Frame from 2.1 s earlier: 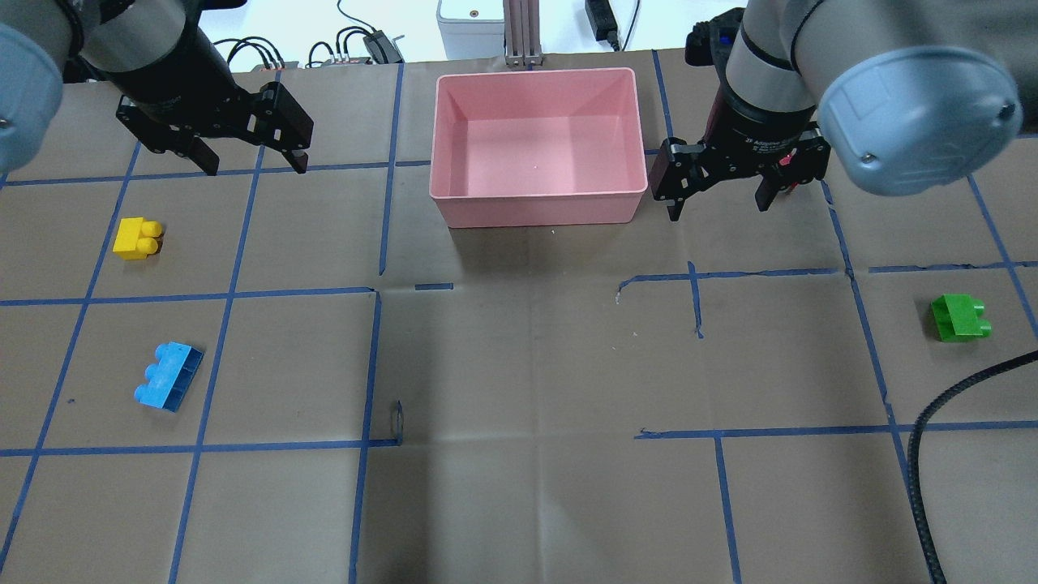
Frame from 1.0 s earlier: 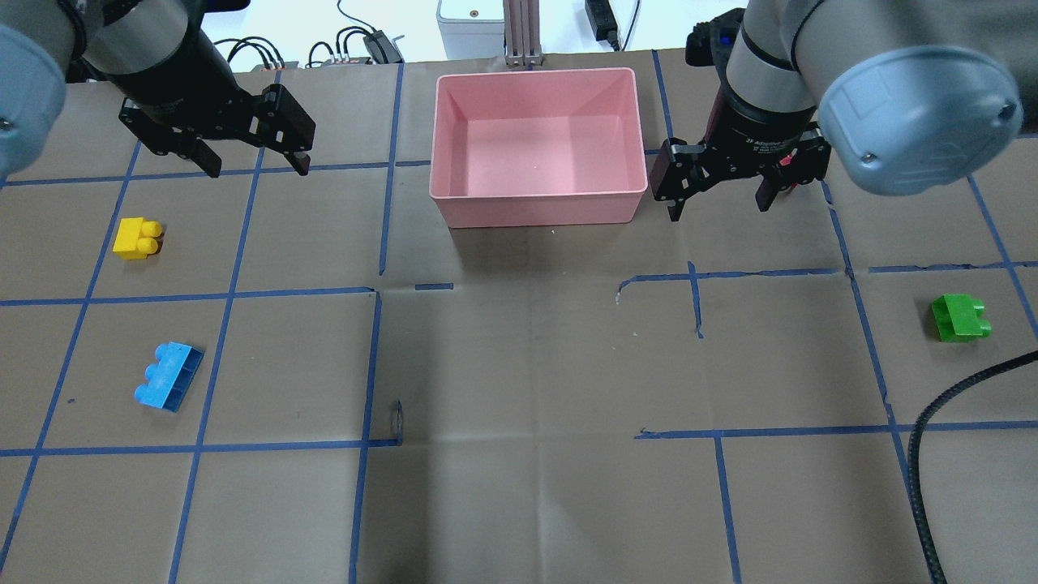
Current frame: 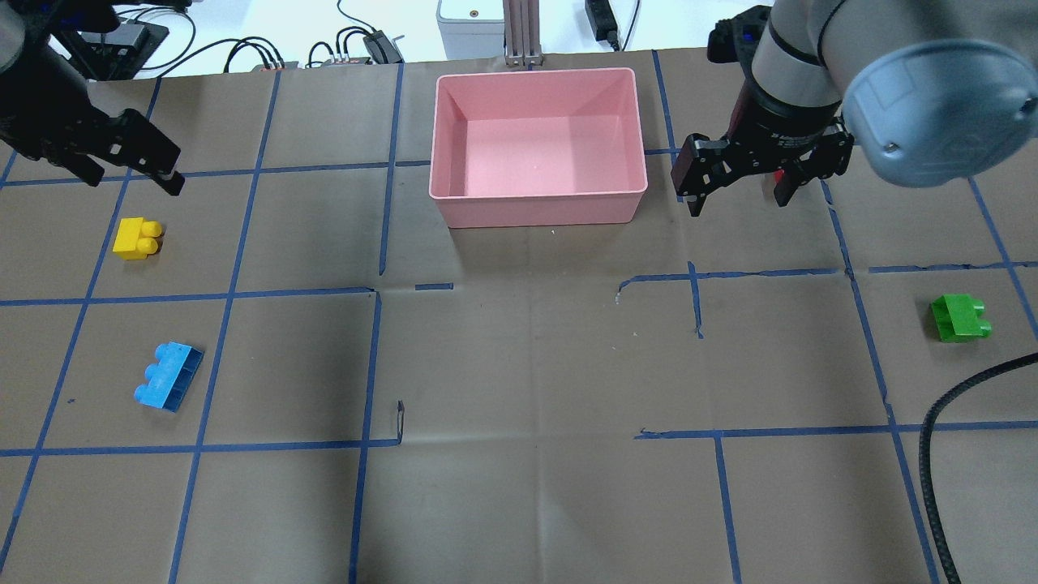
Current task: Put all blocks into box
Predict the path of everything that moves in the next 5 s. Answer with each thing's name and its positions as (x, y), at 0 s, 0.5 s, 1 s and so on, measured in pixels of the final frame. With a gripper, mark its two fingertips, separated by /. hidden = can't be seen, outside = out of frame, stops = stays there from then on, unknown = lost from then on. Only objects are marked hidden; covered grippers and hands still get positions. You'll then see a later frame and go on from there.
blue block: (169, 376) (169, 376) (169, 376) (169, 376) (169, 376) (169, 376) (169, 376) (169, 376) (168, 374) (163, 368) (153, 360)
robot's left gripper: (107, 184)/(181, 191) (26, 254)/(88, 271) outside/(51, 319) (41, 300)/(99, 302) (106, 318)/(160, 322) (139, 342)/(187, 347) (157, 355)/(202, 362) (153, 368)/(197, 375) (157, 370)/(191, 376) (164, 370)/(183, 373) (159, 363)/(165, 365)
robot's right gripper: (699, 210)/(778, 201) (841, 190)/(918, 181) (970, 205)/outside (994, 250)/outside (976, 275)/outside (957, 281)/(1021, 281) (950, 297)/(1012, 296) (940, 311)/(999, 310) (944, 322)/(1004, 321) (950, 325)/(1002, 324) (955, 322)/(996, 321)

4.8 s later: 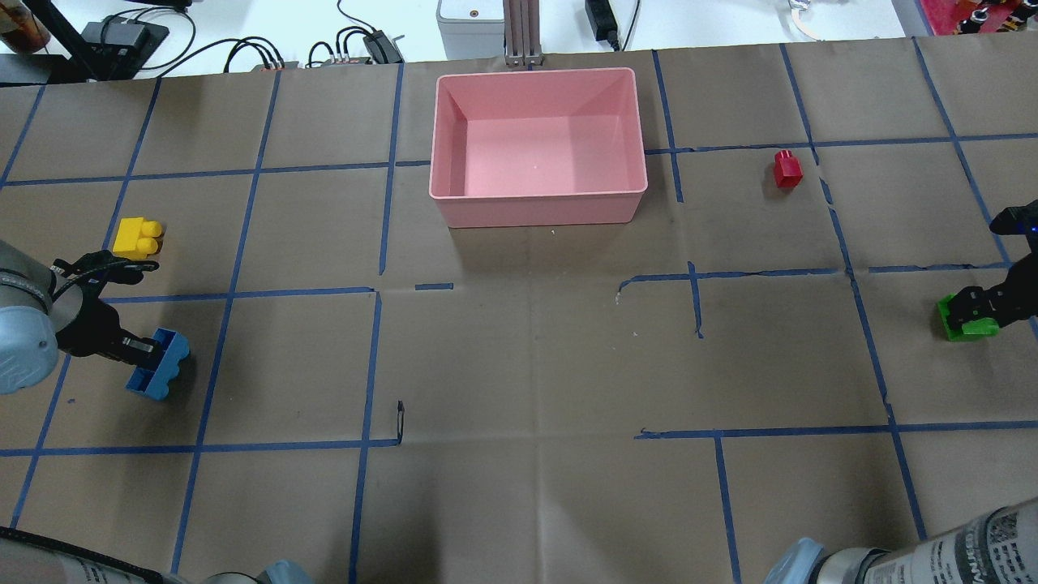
blue block: (157, 363) (146, 354) (95, 300) (59, 238) (151, 171) (252, 117) (359, 98) (471, 110) (500, 127) (474, 175) (474, 175)
green block: (968, 316) (981, 304) (960, 188) (824, 76) (652, 67) (563, 108) (530, 152) stops
robot's left gripper: (164, 367)/(173, 368) (151, 356)/(154, 357) (110, 320)/(113, 320) (60, 242)/(64, 242) (153, 180)/(157, 179) (246, 111)/(249, 110) (352, 94)/(356, 93) (461, 103)/(464, 102) (495, 120)/(499, 118) (451, 99)/(498, 82) (317, 68)/(381, 55)
robot's right gripper: (953, 323)/(996, 322) (965, 309)/(1008, 308) (974, 214)/(1021, 205) (808, 87)/(847, 67) (601, 69)/(633, 56) (550, 88)/(580, 75) (548, 89)/(593, 70) (665, 55)/(717, 41) (781, 83)/(838, 74) (784, 127)/(836, 122) (770, 159)/(817, 156)

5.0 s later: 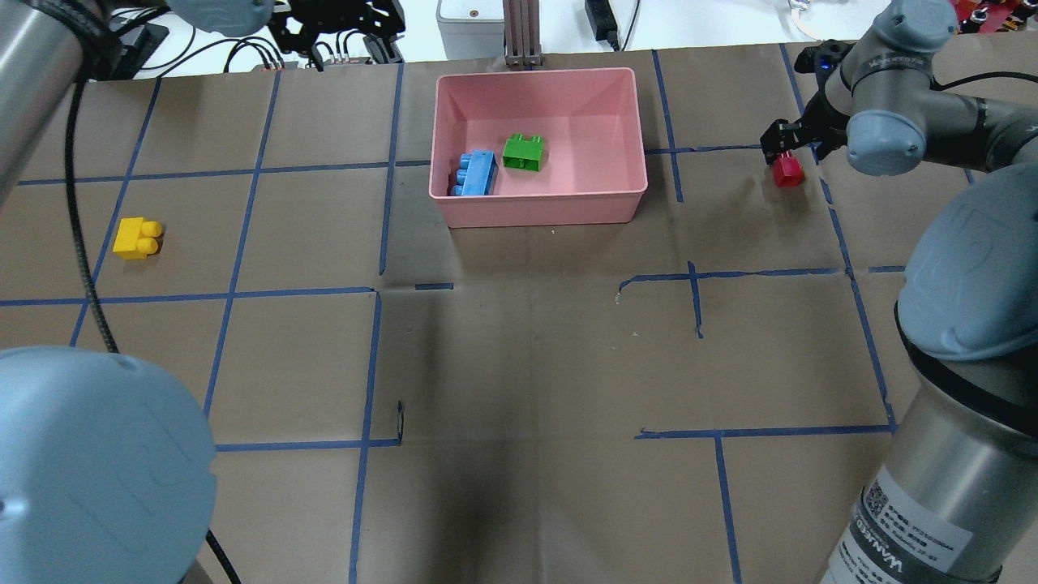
yellow block: (138, 238) (138, 238) (138, 238) (138, 238) (138, 238) (136, 239) (135, 240) (124, 227) (88, 175) (167, 108) (346, 93)
red block: (787, 169) (787, 169) (791, 167) (828, 101) (698, 50) (610, 64) (531, 88) (504, 163) (501, 182) stops
robot's left gripper: (323, 68)/(387, 55) (144, 103)/(209, 100) (41, 158)/(101, 157) (69, 210)/(123, 206) (96, 245)/(147, 238) (112, 248)/(161, 240) (126, 246)/(162, 240) (123, 236)/(155, 230) (80, 186)/(115, 181) (143, 114)/(183, 108) (345, 99)/(386, 87)
robot's right gripper: (770, 158)/(818, 155) (767, 179)/(813, 175) (781, 174)/(801, 173) (818, 116)/(841, 112) (691, 53)/(712, 45) (546, 85)/(564, 80) (510, 100)/(535, 95) (514, 106)/(565, 96) (590, 92)/(648, 86) (691, 126)/(766, 115) (723, 160)/(812, 145)

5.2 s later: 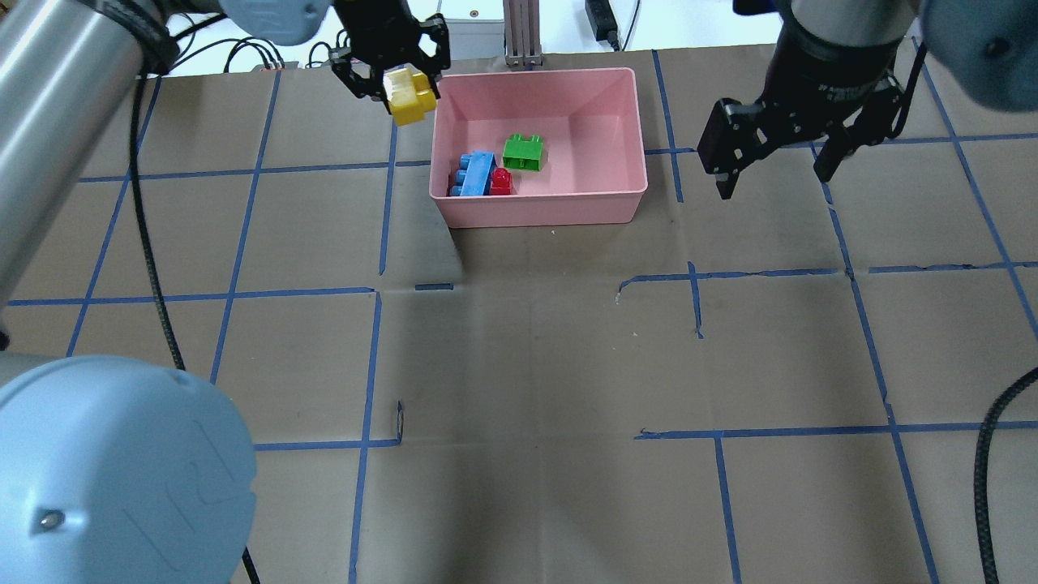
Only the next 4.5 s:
yellow block: (409, 94) (473, 122) (477, 137) (469, 151) stops
robot's left gripper: (394, 108)/(434, 94) (462, 132)/(495, 117) (456, 132)/(498, 116) (409, 106)/(469, 89) (291, 140)/(364, 134) (242, 189)/(321, 190) (222, 194)/(303, 193) (224, 188)/(304, 187) stops
robot's right gripper: (726, 192)/(815, 177) (729, 222)/(821, 213) (721, 206)/(811, 200) (714, 216)/(801, 211) (717, 218)/(804, 213) (718, 213)/(805, 208) (718, 212)/(806, 207) (717, 215)/(805, 210) (718, 208)/(805, 203) (718, 205)/(806, 200)

